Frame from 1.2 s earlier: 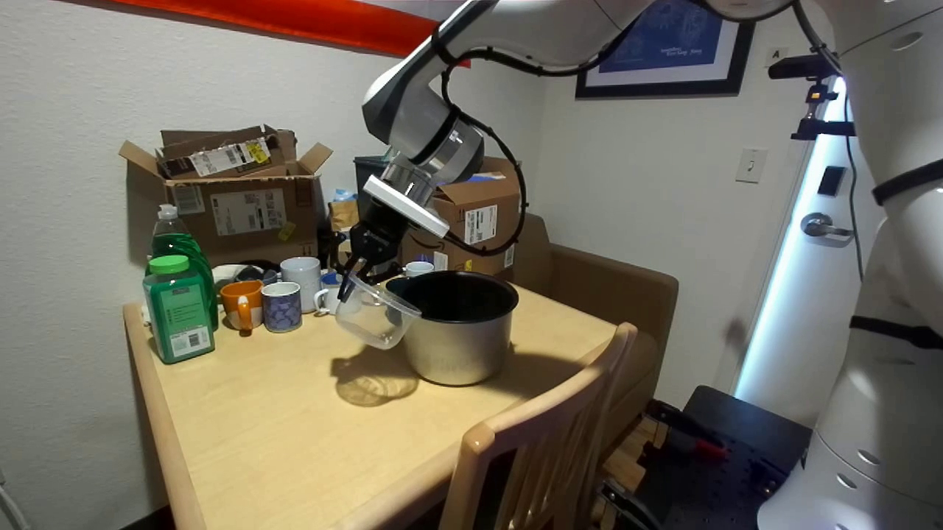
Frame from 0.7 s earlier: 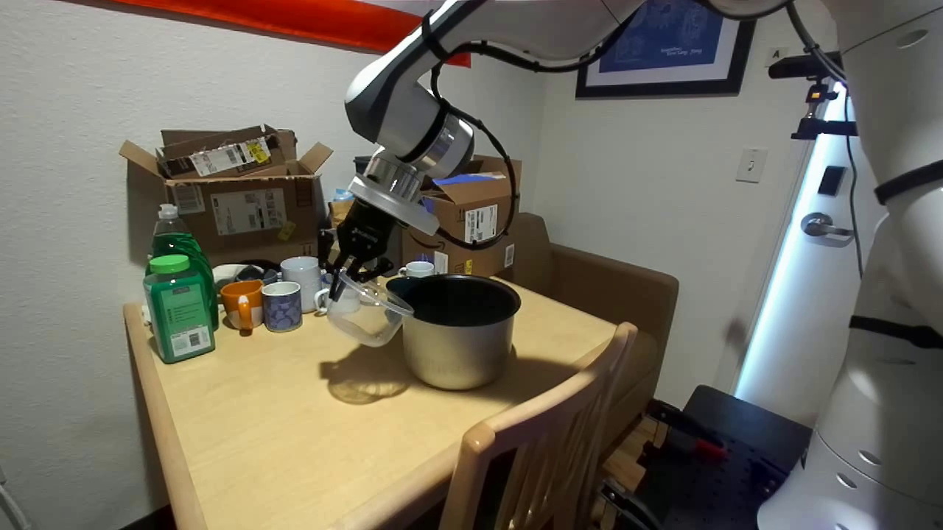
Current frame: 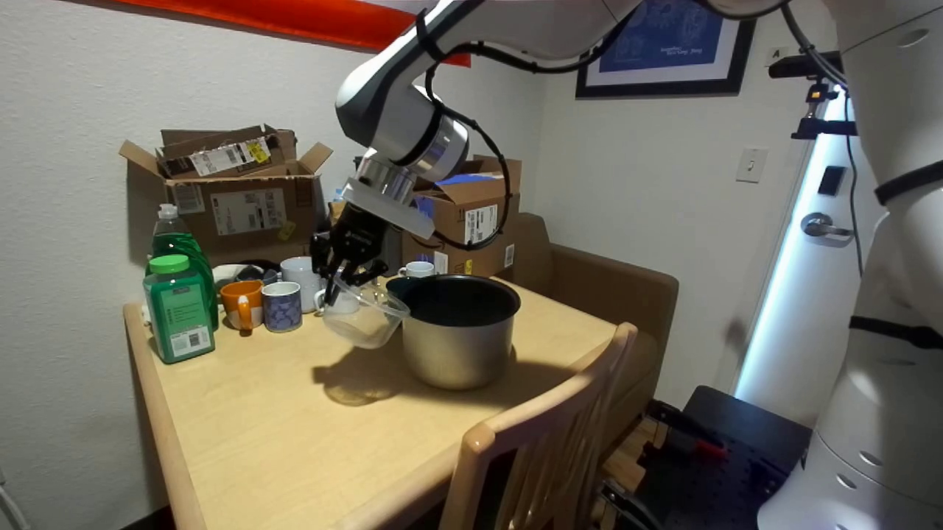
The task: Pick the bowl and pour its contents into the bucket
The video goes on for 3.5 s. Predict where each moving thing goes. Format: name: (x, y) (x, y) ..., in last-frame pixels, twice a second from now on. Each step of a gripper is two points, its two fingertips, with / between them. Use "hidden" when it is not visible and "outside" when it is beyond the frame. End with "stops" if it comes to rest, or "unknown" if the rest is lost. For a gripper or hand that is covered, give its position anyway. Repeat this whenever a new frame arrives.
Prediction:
clear plastic bowl: (365, 314) (363, 337) (367, 355) (367, 368) stops
gripper: (330, 303)/(327, 302) (327, 329)/(323, 329) (332, 352)/(329, 352) (334, 373)/(331, 373) (332, 381)/(327, 382) (341, 378)/(309, 385) (341, 370)/(285, 382) (315, 345)/(253, 349)

